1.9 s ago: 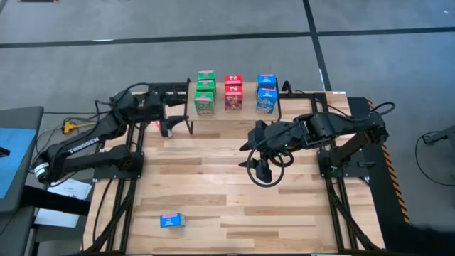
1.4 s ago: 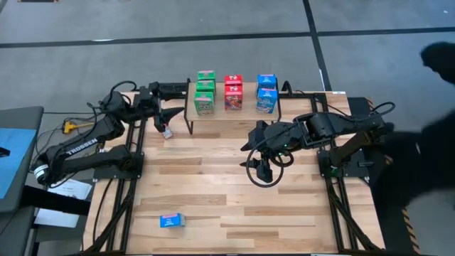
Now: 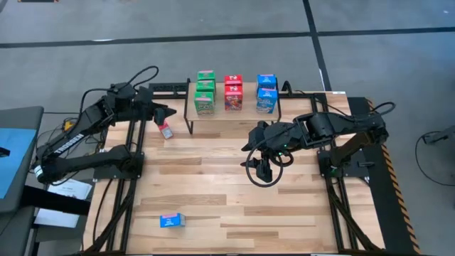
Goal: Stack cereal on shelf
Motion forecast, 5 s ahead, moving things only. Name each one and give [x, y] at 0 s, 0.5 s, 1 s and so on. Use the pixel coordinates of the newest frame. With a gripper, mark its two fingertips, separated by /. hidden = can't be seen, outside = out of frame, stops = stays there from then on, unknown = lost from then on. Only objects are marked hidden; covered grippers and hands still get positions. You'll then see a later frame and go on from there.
robot's left gripper: [168, 107]/[176, 111] [152, 107]/[164, 105] [153, 109]/[167, 107] [156, 115]/[170, 114] [153, 120]/[167, 119] [155, 122]/[169, 119] [156, 121]/[170, 119] [155, 122]/[169, 120] [157, 122]/[166, 121] [160, 123]/[168, 124] [157, 126]/[165, 127]

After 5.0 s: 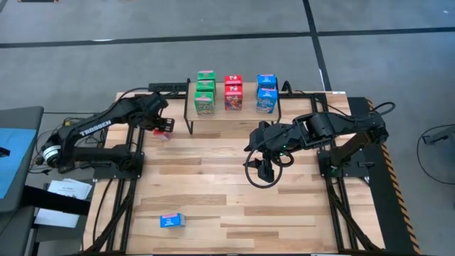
red cereal box: [160, 132] [167, 140] [180, 145] [194, 145] [200, 151] [203, 157] [202, 160] [200, 164] [201, 169] [202, 173] [205, 177]
robot's left gripper: [157, 126]/[165, 127] [161, 134]/[167, 136] [169, 140]/[175, 144] [184, 139]/[188, 143] [188, 142]/[190, 148] [197, 150]/[197, 157] [200, 152]/[200, 159] [200, 157]/[200, 164] [198, 162]/[199, 168] [201, 168]/[201, 175] [207, 174]/[207, 181]
robot's right gripper: [244, 165]/[245, 151] [244, 165]/[245, 151] [244, 165]/[245, 151] [244, 165]/[245, 151] [242, 169]/[242, 155] [236, 171]/[234, 155] [225, 173]/[222, 157] [224, 174]/[222, 158] [233, 180]/[231, 166] [230, 183]/[229, 169] [222, 181]/[222, 167]

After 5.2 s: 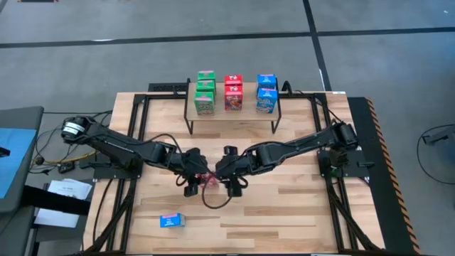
robot's left gripper: [207, 175]/[207, 182] [206, 176]/[206, 183] [207, 175]/[207, 184] [206, 176]/[206, 188] [202, 174]/[201, 186] [199, 171]/[198, 183] [199, 169]/[198, 182] [199, 169]/[198, 182] [197, 167]/[198, 179] stops
robot's right gripper: [220, 181]/[219, 168] [218, 181]/[217, 168] [215, 180]/[215, 167] [212, 182]/[212, 168] [212, 183]/[212, 170] [210, 183]/[210, 169] [210, 185]/[210, 171] [207, 183]/[207, 170] [208, 187]/[207, 173] stops

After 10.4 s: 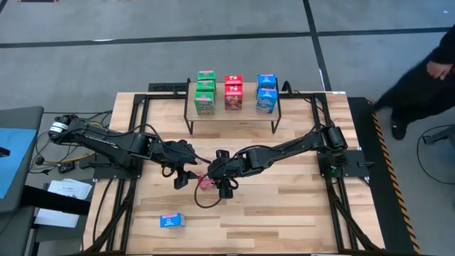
red cereal box: [208, 182] [216, 163] [224, 143] [232, 124] [232, 114] [232, 109] [236, 109] [240, 111] stops
robot's right gripper: [212, 184]/[212, 174] [220, 179]/[219, 169] [229, 164]/[229, 154] [235, 127]/[236, 116] [236, 114]/[238, 104] [236, 108]/[238, 99] [236, 107]/[239, 97] [237, 107]/[239, 96] [238, 107]/[241, 96] [239, 106]/[241, 96] [245, 108]/[248, 98]

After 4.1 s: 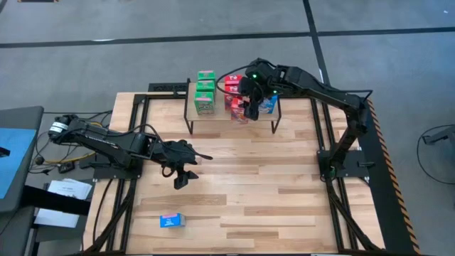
red cereal box: [240, 111] [240, 111] [240, 111] [240, 111] [237, 110] [236, 110] [233, 108] [229, 106] stops
robot's right gripper: [238, 107]/[241, 96] [239, 106]/[241, 96] [248, 112]/[251, 101] [249, 123]/[253, 113] [243, 117]/[247, 107] [247, 117]/[251, 108] [242, 123]/[246, 113] [240, 126]/[245, 117] [231, 124]/[234, 113] [224, 117]/[226, 105] [227, 116]/[229, 105]

